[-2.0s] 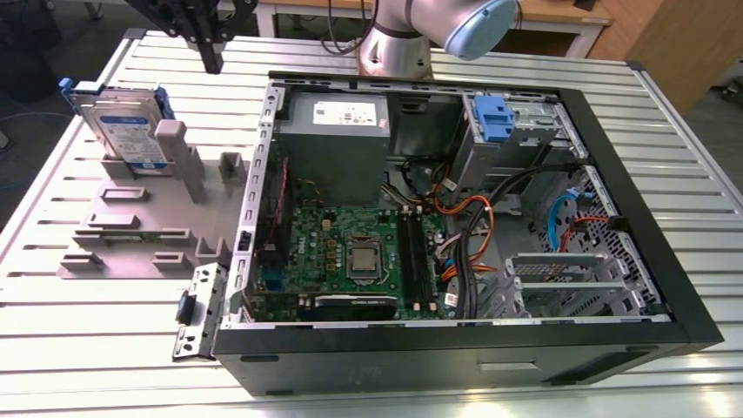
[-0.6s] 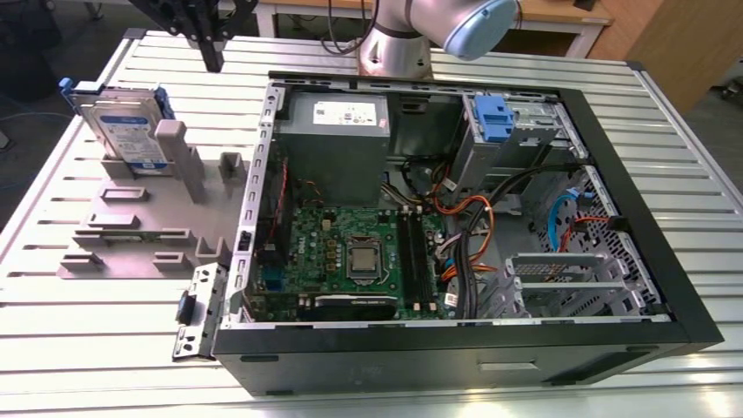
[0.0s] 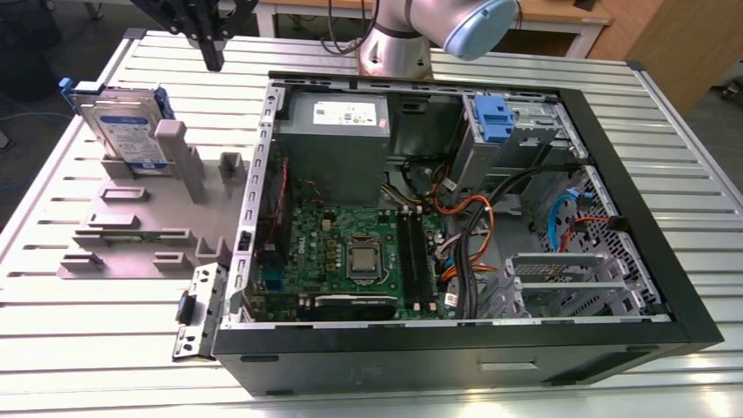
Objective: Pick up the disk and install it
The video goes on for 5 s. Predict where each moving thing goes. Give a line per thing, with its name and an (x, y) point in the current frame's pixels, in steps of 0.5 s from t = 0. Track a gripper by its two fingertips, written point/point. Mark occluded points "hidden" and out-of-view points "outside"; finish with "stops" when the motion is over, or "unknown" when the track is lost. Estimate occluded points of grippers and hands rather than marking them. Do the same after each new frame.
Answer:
gripper: (218, 66)/(218, 66) (218, 65)/(218, 65) (218, 65)/(218, 65) (213, 64)/(213, 64) (208, 62)/(207, 62) (206, 63)/(205, 63) (203, 64)/(202, 64) (200, 65)/(199, 65) (192, 65)/(192, 65) (181, 65)/(180, 65) (170, 65)/(170, 65)

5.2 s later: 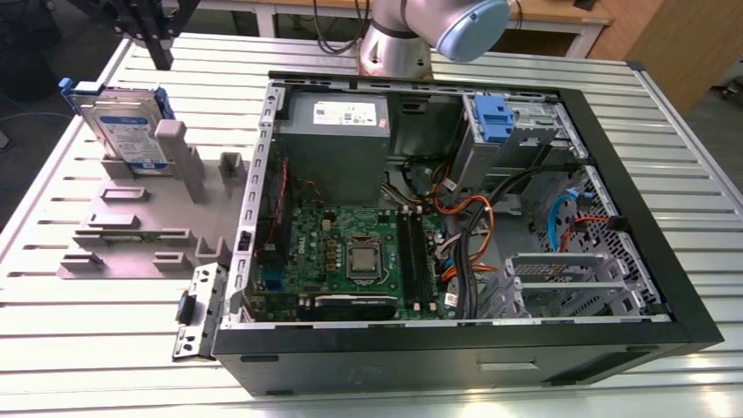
gripper: (167, 65)/(166, 65) (159, 65)/(159, 65) (153, 65)/(153, 65) (148, 65)/(147, 65) (143, 65)/(142, 65) (138, 65)/(137, 65) (133, 65)/(133, 65) (129, 65)/(128, 65) stops

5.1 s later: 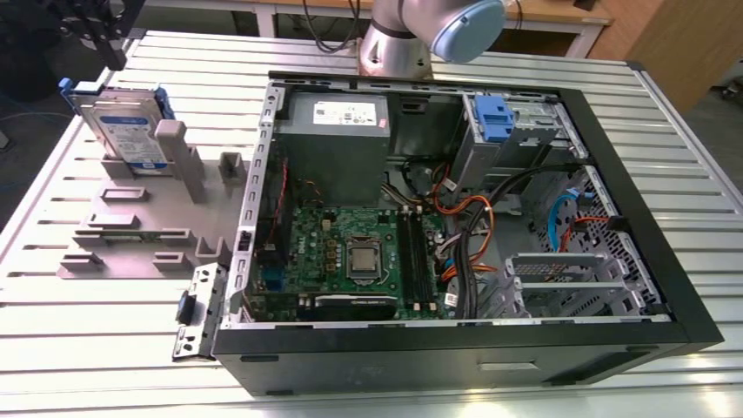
gripper: (122, 65)/(121, 65) (107, 64)/(106, 64) (93, 64)/(93, 64) (80, 64)/(80, 64) (69, 64)/(68, 64) (63, 64)/(62, 64) (62, 64)/(61, 64) (62, 64)/(61, 64) (70, 65)/(70, 65) stops

